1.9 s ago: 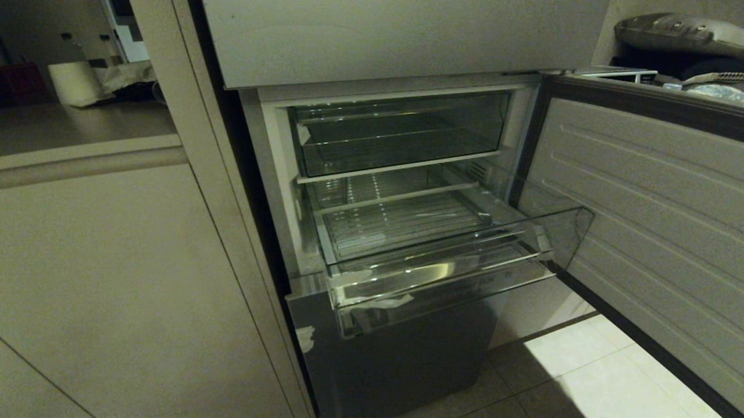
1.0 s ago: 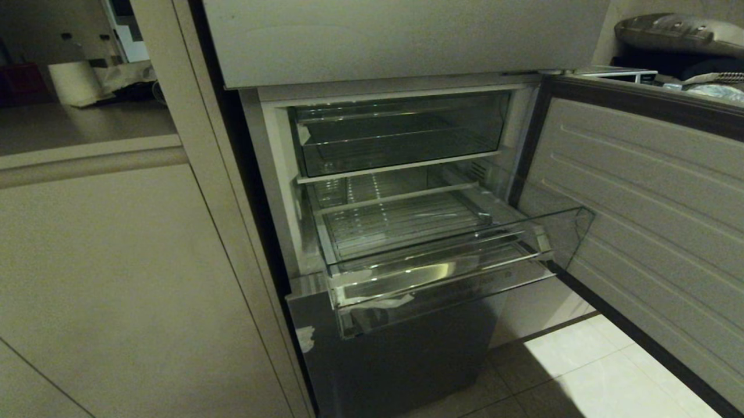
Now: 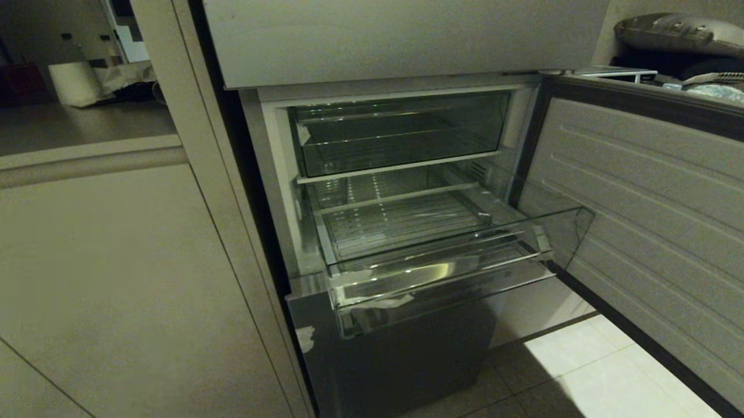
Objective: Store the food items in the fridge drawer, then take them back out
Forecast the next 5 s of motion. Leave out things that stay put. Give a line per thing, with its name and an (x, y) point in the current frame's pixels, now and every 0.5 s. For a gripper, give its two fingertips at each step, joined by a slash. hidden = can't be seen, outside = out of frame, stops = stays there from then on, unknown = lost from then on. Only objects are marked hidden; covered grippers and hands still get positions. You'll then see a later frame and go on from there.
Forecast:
clear plastic fridge drawer: (435, 245) (435, 245) (435, 245) (435, 245) (435, 245) (435, 245) (429, 240) (418, 230) (407, 212) (401, 203) (400, 201)
robot's right gripper: outside outside outside outside outside (615, 305)/(617, 305) (532, 268)/(533, 268) (488, 228)/(488, 228) (454, 188)/(455, 188) (438, 184)/(439, 184) (453, 182)/(454, 182)

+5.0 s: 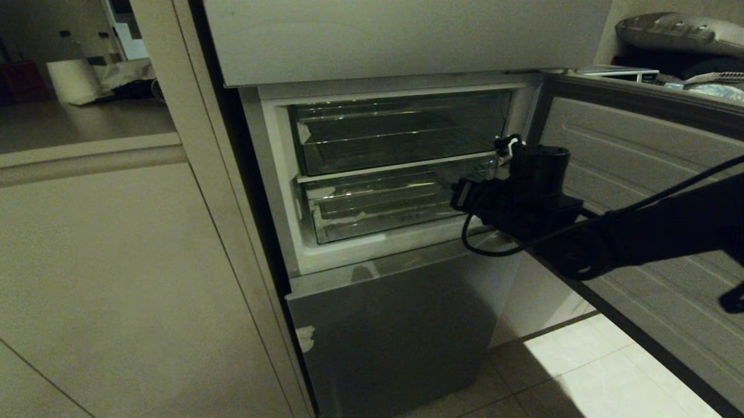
clear plastic fridge drawer: (400, 201) (400, 201) (400, 201) (400, 201) (400, 201) (399, 201) (396, 202) (332, 206) (300, 209) (301, 198) (306, 189)
silver fridge door: (649, 221) (649, 221) (649, 221) (649, 221) (649, 221) (648, 221) (645, 221) (611, 224) (594, 225) (584, 208) (579, 194)
robot's right gripper: (453, 182)/(454, 182) (572, 239)/(573, 239) (729, 406)/(731, 405) outside outside outside stops

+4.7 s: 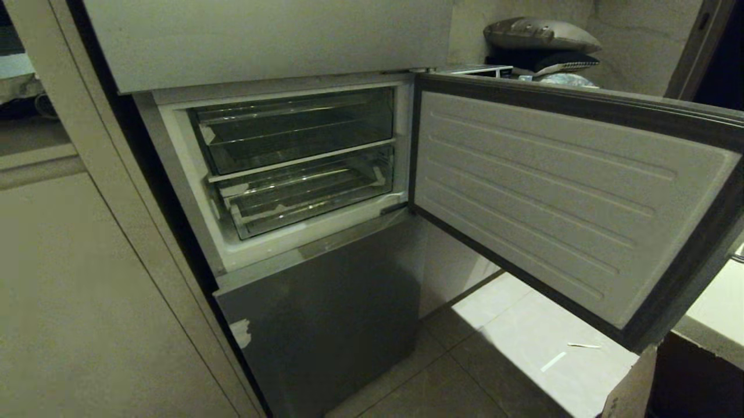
silver fridge door: (579, 194) (579, 194) (579, 194) (579, 194) (579, 194) (579, 196) (578, 200) (571, 211) (548, 221) (507, 228) (396, 222)
robot's right gripper: outside outside outside outside outside outside outside (718, 225)/(719, 226) (655, 225)/(656, 225) (565, 197)/(565, 197) (438, 173)/(439, 173)

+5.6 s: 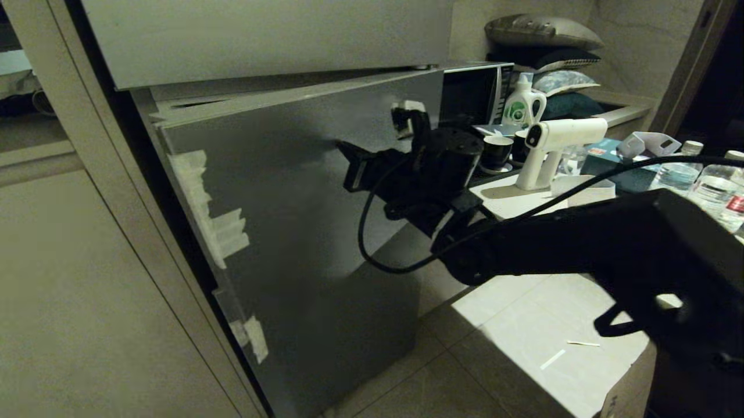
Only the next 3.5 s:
silver fridge door: (316, 197) (307, 190) (298, 182) (292, 176) stops
robot's right gripper: (342, 142)/(343, 142) (331, 172)/(331, 172) (332, 170)/(333, 170) (340, 181)/(340, 181) (368, 187)/(370, 187) (609, 202)/(610, 202) outside outside

